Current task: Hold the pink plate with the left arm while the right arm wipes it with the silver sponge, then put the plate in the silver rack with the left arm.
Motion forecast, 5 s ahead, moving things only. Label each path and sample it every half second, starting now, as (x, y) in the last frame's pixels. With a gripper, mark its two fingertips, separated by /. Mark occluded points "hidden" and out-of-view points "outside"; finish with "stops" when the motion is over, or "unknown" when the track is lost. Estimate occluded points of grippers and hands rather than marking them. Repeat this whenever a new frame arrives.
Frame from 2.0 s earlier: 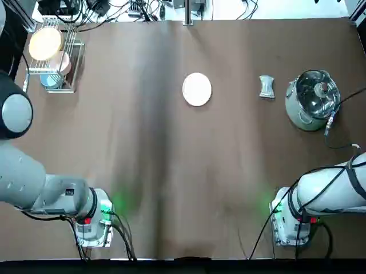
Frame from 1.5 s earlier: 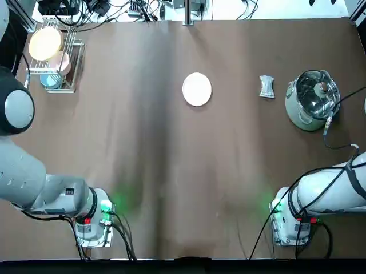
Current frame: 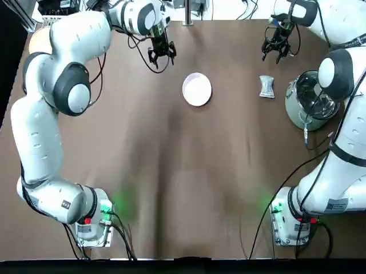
silver sponge: (266, 87) (266, 87) (266, 87) (266, 87) (261, 80) (245, 74) (221, 74) (208, 79) (202, 85) (197, 90) (196, 92)
left gripper: (157, 68)/(173, 64) (171, 83)/(186, 79) (174, 92)/(187, 88) (176, 97)/(187, 93) (179, 97)/(186, 94) (181, 96)/(185, 95) (183, 95)/(186, 94) stops
right gripper: (263, 60)/(277, 63) (263, 77)/(274, 80) (262, 84)/(272, 86) (265, 86)/(269, 88) (260, 79)/(262, 80) (243, 73)/(246, 74) (220, 73)/(222, 74) (207, 79)/(209, 80) (201, 85)/(203, 86) (196, 91)/(198, 92) (194, 93)/(197, 94)

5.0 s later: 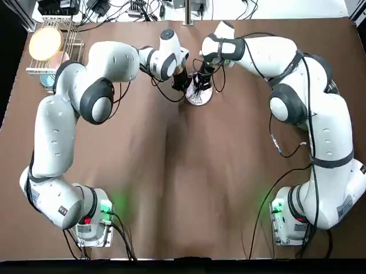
silver sponge: (196, 92) (203, 89) (204, 84) (197, 83) (195, 90) (200, 92) (204, 89) (199, 85) (196, 85) (196, 92) (201, 94)
right gripper: (194, 93)/(197, 94) (201, 89)/(204, 90) (202, 85)/(204, 86) (195, 84)/(197, 85) (194, 91)/(196, 93) (199, 94)/(201, 95) (202, 89)/(205, 90) (198, 86)/(200, 87) (194, 86)/(197, 87) (195, 94)/(197, 95) (199, 94)/(201, 95)

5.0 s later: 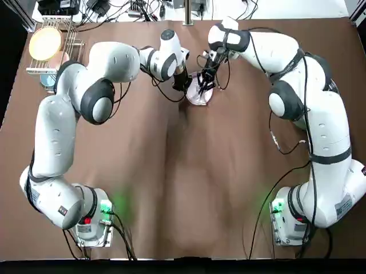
pink plate: (198, 88) (198, 85) (184, 70) (157, 50) (115, 31) (80, 25) (50, 20) (45, 26) (40, 32) (38, 36) (40, 39)
silver sponge: (201, 94) (225, 84) (248, 86) (265, 90) (269, 91) stops
left gripper: (184, 94)/(186, 93) (183, 91)/(186, 90) (169, 75)/(171, 73) (140, 53)/(143, 52) (97, 34)/(99, 32) (61, 29)/(64, 27) (30, 25)/(33, 24) (26, 33)/(28, 31) (22, 40)/(24, 37) (21, 45)/(23, 42) (23, 48)/(24, 45)
right gripper: (199, 94)/(201, 95) (224, 83)/(226, 84) (247, 84)/(249, 86) (263, 90)/(266, 91) (267, 91)/(272, 92) (270, 77)/(281, 79) (275, 62)/(291, 64) (289, 40)/(307, 43) (304, 19)/(323, 21) (314, 7)/(334, 9) (317, 8)/(339, 9)

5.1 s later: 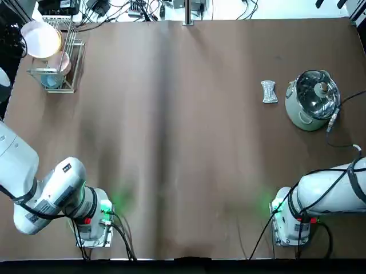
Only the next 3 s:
left gripper: (23, 48)/(25, 46) (23, 49)/(29, 42) (31, 30)/(40, 21) outside outside outside outside
right gripper: (318, 8)/(340, 9) outside (315, 3)/(338, 1) stops

